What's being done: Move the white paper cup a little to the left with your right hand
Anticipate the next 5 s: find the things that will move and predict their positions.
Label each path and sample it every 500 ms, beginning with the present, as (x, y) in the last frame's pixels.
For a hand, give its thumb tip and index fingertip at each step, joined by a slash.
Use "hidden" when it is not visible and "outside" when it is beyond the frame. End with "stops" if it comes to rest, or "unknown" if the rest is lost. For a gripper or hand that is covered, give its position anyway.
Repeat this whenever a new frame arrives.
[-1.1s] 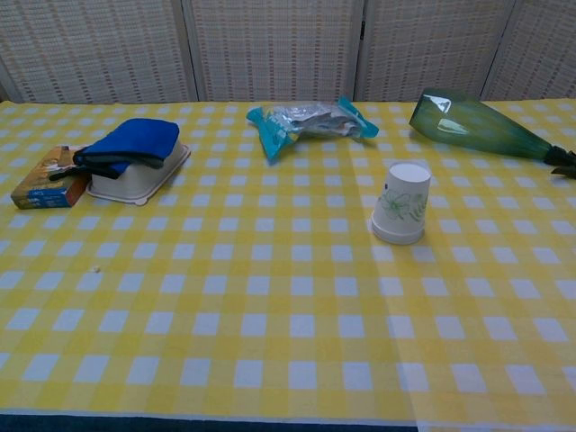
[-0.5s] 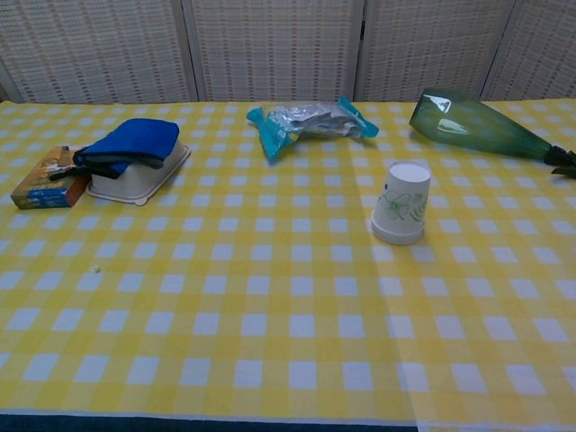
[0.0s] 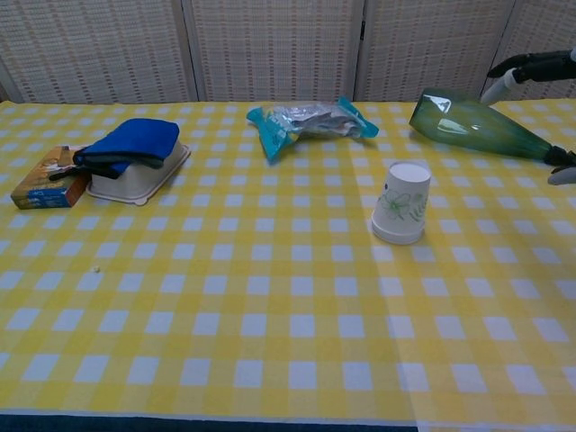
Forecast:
white paper cup with floral print: (402, 199) (402, 199) (402, 199) (402, 199) (402, 191) (401, 178) (402, 158) (415, 192) (404, 128) (369, 158) (339, 199)
white paper cup with floral print: (401, 208) (401, 208) (401, 208) (401, 208) (400, 201) (398, 189) (399, 167) (409, 212) (404, 212) stops
silver and black robot hand: (549, 181)/(482, 103) (470, 178)/(414, 119) (433, 187)/(384, 136) (421, 194)/(381, 153) (418, 186)/(385, 152) (417, 171)/(389, 142) (421, 150)/(392, 120) (428, 185)/(400, 157) (425, 120)/(393, 85) (387, 149)/(358, 118) (352, 192)/(326, 161)

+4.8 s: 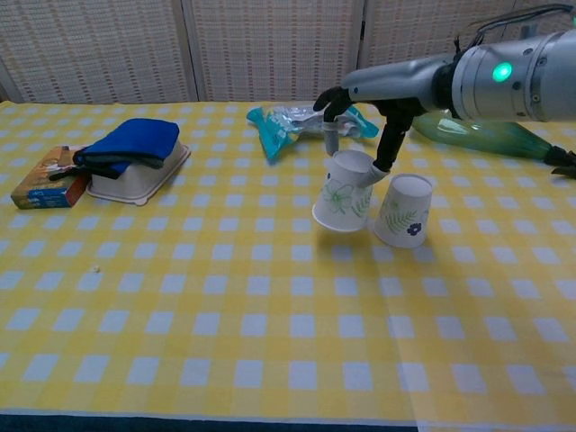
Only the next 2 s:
white paper cup with floral print: (345, 193) (331, 208) (328, 213) stops
silver and black robot hand: (358, 185)/(332, 154) (342, 201)/(317, 173) (336, 205)/(303, 169) (367, 179)/(311, 111) outside

